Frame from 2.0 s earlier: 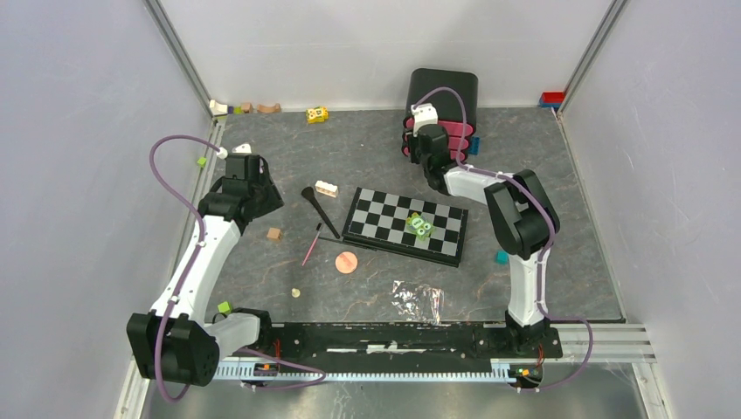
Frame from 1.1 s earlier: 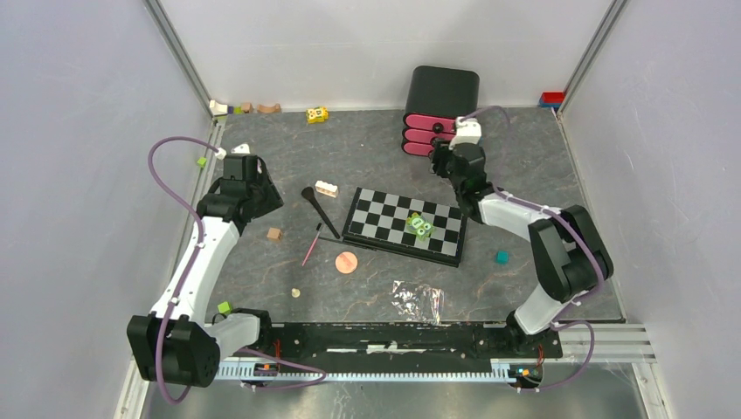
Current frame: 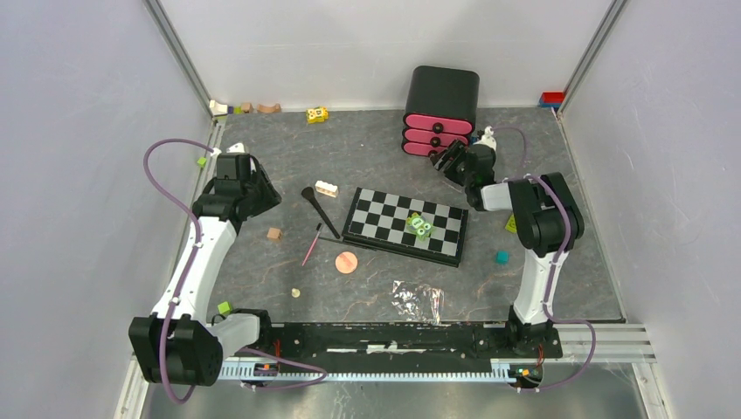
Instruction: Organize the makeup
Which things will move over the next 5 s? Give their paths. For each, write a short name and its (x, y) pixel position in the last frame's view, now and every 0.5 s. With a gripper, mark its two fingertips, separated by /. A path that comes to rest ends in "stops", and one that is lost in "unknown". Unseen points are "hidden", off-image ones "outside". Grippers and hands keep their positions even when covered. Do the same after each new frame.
pink drawer with black knob: (434, 148) (434, 148) (434, 148) (434, 149) (433, 154) (432, 159) (432, 162) stops
robot's right gripper: (432, 158)/(447, 167) (431, 153)/(443, 163) (431, 152)/(438, 159) (431, 153)/(436, 158) (428, 167)/(433, 171) (427, 174)/(433, 178) (427, 179)/(433, 183) (424, 180)/(430, 184) (422, 177)/(432, 184) (424, 173)/(438, 180) (423, 155)/(440, 156)

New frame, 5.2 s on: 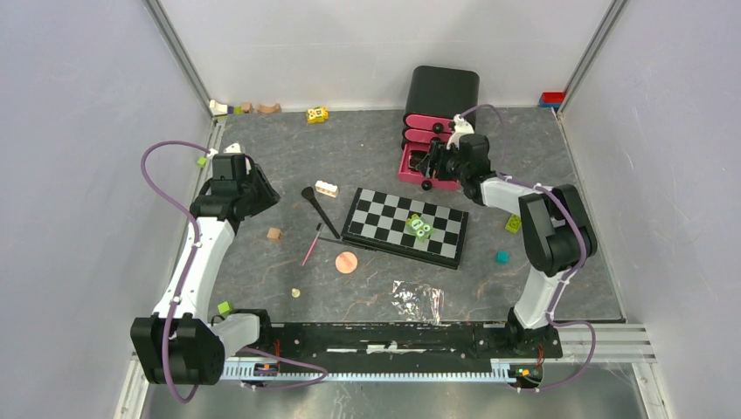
pink drawer with black knob: (431, 166) (431, 166) (431, 166) (431, 165) (431, 163) (432, 158) (433, 151) stops
robot's right gripper: (419, 166)/(435, 166) (415, 173)/(429, 172) (418, 170)/(433, 169) (420, 183)/(434, 185) (421, 179)/(435, 183) (424, 167)/(437, 173) (426, 149)/(439, 156) (426, 154)/(439, 162) (433, 140)/(449, 146) (427, 129)/(443, 136) (427, 122)/(440, 129)

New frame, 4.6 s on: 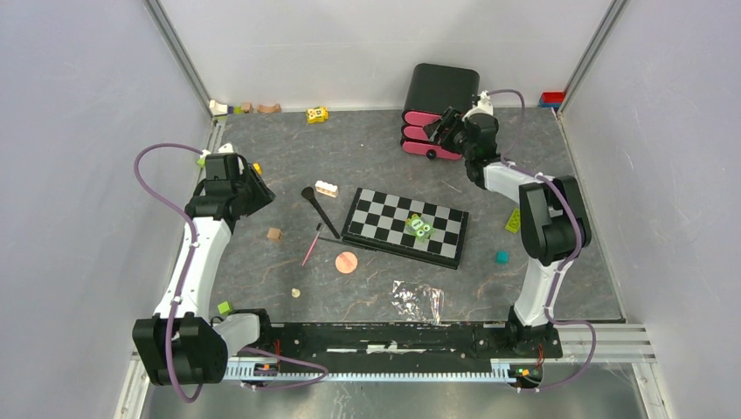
pink drawer with black knob: (437, 122) (437, 122) (436, 123) (435, 128) (433, 133) (433, 135) (432, 137) stops
beige makeup sponge: hidden hidden hidden hidden (449, 121) (441, 131) (436, 139) (434, 150) stops
robot's left gripper: (263, 200)/(273, 195) (263, 200)/(273, 195) (263, 200)/(273, 195) (263, 200)/(273, 195) (263, 200)/(273, 195) (263, 200)/(273, 195) (263, 200)/(273, 194) (263, 200)/(273, 194) (262, 203)/(274, 196) (258, 210)/(275, 200) (259, 215)/(277, 204)
robot's right gripper: (426, 128)/(442, 135) (428, 123)/(439, 128) (430, 129)/(437, 132) (424, 141)/(431, 144) (421, 151)/(428, 153) (422, 155)/(430, 158) (419, 159)/(434, 164) (426, 165)/(444, 170) (451, 178)/(480, 182) (458, 208)/(488, 213) (459, 217)/(490, 221)

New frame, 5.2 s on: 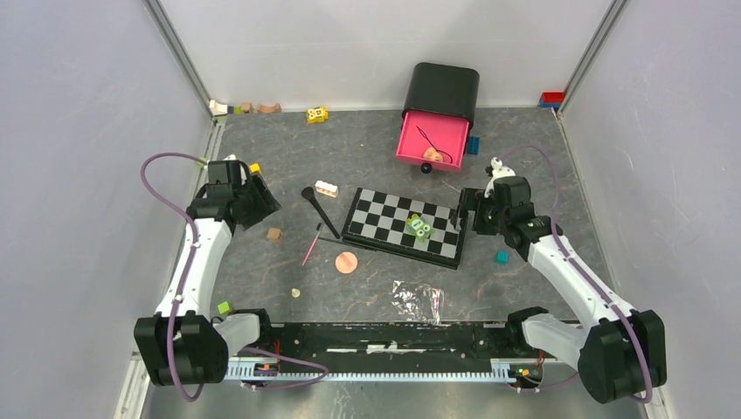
clear plastic packet: (417, 302) (417, 302) (417, 302) (416, 303) (415, 290) (408, 252) (410, 186) (422, 132) (429, 130) (432, 130) (435, 131)
robot's right gripper: (452, 220)/(482, 222) (422, 245)/(445, 240) (430, 289)/(450, 285) (432, 295)/(442, 293) (438, 291)/(438, 291) (427, 251)/(427, 251) (423, 188)/(423, 188) (442, 125)/(442, 125) (454, 128)/(454, 128) (455, 130)/(455, 130) (459, 133)/(459, 133)

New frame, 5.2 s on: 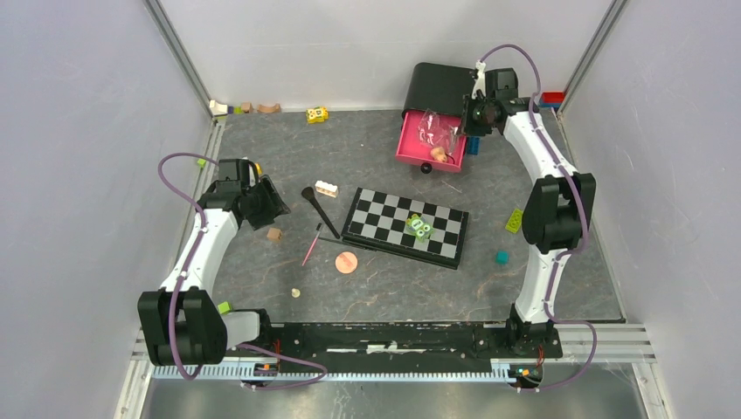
robot's right gripper: (458, 133)/(458, 133) (455, 127)/(455, 127) (457, 126)/(463, 126) (443, 136)/(457, 137) (440, 138)/(453, 140) (442, 136)/(449, 137) (445, 137)/(445, 137) (451, 133)/(451, 133) (457, 130)/(457, 130) (453, 126)/(462, 130) (453, 126)/(463, 129)

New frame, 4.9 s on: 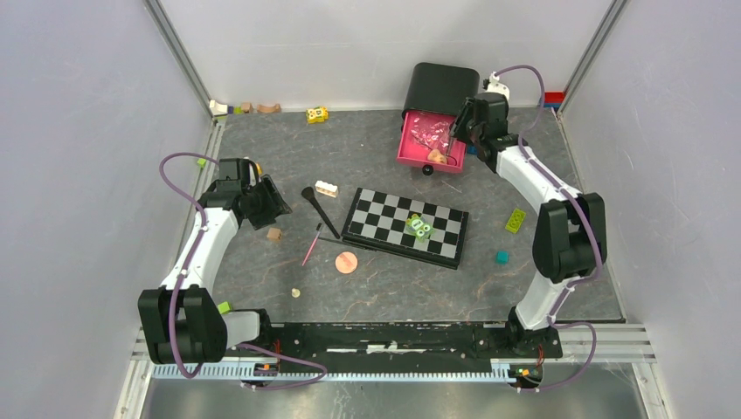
large black makeup brush: (320, 211) (320, 211) (320, 211) (320, 211) (321, 212) (320, 212) (315, 214) (359, 174) (398, 150) (426, 148) (434, 141)
robot's left gripper: (275, 219)/(290, 210) (275, 219)/(290, 210) (272, 219)/(287, 210) (304, 221)/(320, 214) (311, 212)/(326, 205) (315, 209)/(320, 207) (311, 209)/(314, 207) (339, 174)/(342, 173) (411, 134)/(414, 133) (428, 145)/(431, 143) (432, 134)/(435, 132)
robot's right gripper: (452, 126)/(462, 129) (429, 130)/(441, 129) (386, 213)/(396, 208) (405, 231)/(416, 226) (419, 232)/(431, 228) (427, 231)/(439, 226) (432, 229)/(445, 225) (468, 208)/(484, 207) (499, 206)/(515, 209) (504, 211)/(520, 214) (508, 212)/(525, 215)

